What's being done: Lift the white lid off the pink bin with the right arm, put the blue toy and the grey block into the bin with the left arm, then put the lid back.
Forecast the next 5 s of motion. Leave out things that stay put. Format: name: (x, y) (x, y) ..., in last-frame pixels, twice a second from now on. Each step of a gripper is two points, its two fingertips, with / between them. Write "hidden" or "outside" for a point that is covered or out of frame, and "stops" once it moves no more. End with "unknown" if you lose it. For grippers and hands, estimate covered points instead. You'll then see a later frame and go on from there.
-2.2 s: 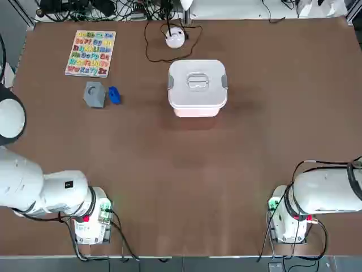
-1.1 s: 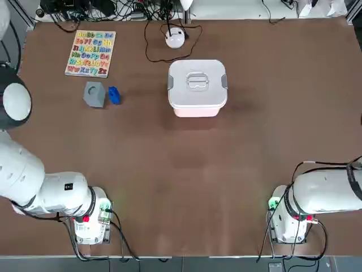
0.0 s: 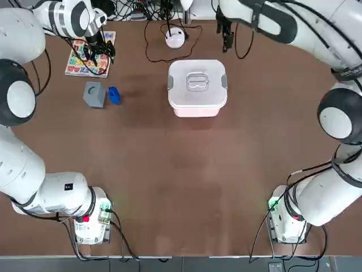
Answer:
blue toy: (114, 95) (114, 95) (114, 95) (114, 95) (114, 95) (117, 85) (123, 68) (134, 57) (145, 56) stops
left gripper: (96, 66)/(113, 63) (98, 75)/(114, 72) (102, 86)/(118, 83) (105, 92)/(120, 89) (108, 94)/(119, 92) (113, 84)/(121, 82) (118, 66)/(126, 64) (129, 54)/(137, 52) (140, 52)/(148, 50) stops
right gripper: (219, 35)/(225, 52) (211, 50)/(213, 66) (206, 61)/(207, 75) (203, 65)/(204, 78) (203, 68)/(203, 80) (202, 70)/(203, 79) (202, 71)/(202, 76) (201, 72)/(201, 74) (201, 72)/(201, 74) (201, 70)/(201, 72) (203, 65)/(203, 67)

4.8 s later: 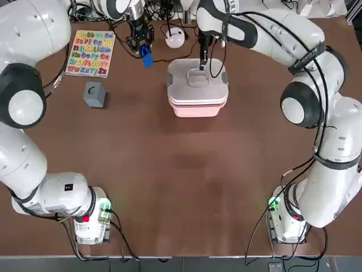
white lid with handle: (197, 80) (202, 75) (213, 65) (231, 55) (245, 49) (250, 48) (254, 49) (259, 49) stops
blue toy: (147, 57) (148, 57) (161, 60) (177, 69) (187, 87) (198, 104) (201, 103) stops
left gripper: (141, 53)/(149, 50) (143, 53)/(151, 50) (156, 56)/(164, 54) (172, 66)/(180, 63) (175, 73)/(186, 67) (156, 67)/(172, 57) (122, 63)/(139, 56) (95, 77)/(113, 74) (82, 85)/(99, 83) (88, 91)/(103, 88) (90, 94)/(103, 92)
right gripper: (201, 68)/(201, 70) (205, 60)/(205, 62) (217, 49)/(217, 51) (234, 38)/(234, 40) (247, 32)/(248, 34) (252, 31)/(253, 33) (256, 31)/(256, 33) (260, 31)/(261, 33) stops

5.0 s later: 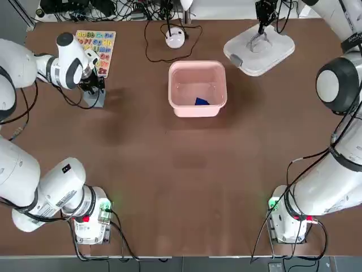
white lid with handle: (259, 49) (260, 49) (260, 49) (260, 49) (260, 49) (260, 49) (260, 49) (259, 49) (252, 49) (241, 49) (228, 53)
grey block: (94, 94) (93, 96) (108, 81) (125, 71) (153, 77) (177, 84) (184, 91) (185, 95) stops
left gripper: (90, 94)/(103, 92) (92, 94)/(98, 92) (106, 77)/(113, 75) (122, 65)/(129, 62) (149, 71)/(156, 68) (173, 77)/(180, 74) (180, 83)/(189, 78) (171, 75)/(186, 66) (134, 56)/(149, 50) (104, 44)/(122, 40) (88, 40)/(107, 36)
right gripper: (260, 32)/(261, 34) (261, 32)/(262, 35) (261, 32)/(262, 35) (261, 32)/(262, 35) (261, 32)/(262, 35) (261, 32)/(262, 35) (261, 32)/(262, 35) (260, 32)/(261, 34) (254, 32)/(255, 34) (243, 32)/(244, 34) (231, 37)/(231, 40)

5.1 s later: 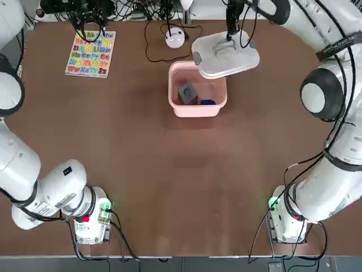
white lid with handle: (226, 54) (214, 58) (204, 66) (199, 77) (198, 82) (196, 87) (197, 86) (198, 85) stops
left gripper: (85, 39)/(104, 36) (76, 24)/(96, 25) (64, 16)/(85, 16) (58, 13)/(78, 13) (55, 12)/(76, 11) stops
right gripper: (228, 39)/(229, 41) (218, 44)/(218, 46) (208, 52)/(209, 54) (203, 63)/(203, 66) (201, 70)/(201, 72) (200, 75)/(200, 77) (201, 75)/(201, 77) (202, 73)/(202, 76) stops

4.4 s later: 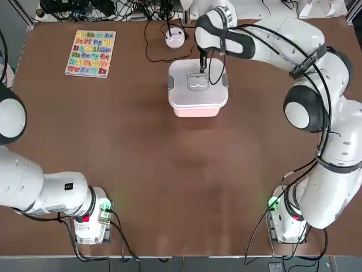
right gripper: (202, 71)/(202, 73) (201, 71)/(201, 73) (201, 71)/(201, 74) (201, 71)/(201, 74) (201, 69)/(202, 76) (204, 61)/(205, 75) (224, 44)/(233, 54) (247, 38)/(262, 41) (282, 28)/(299, 28) (308, 8)/(332, 10) (309, 5)/(333, 8)

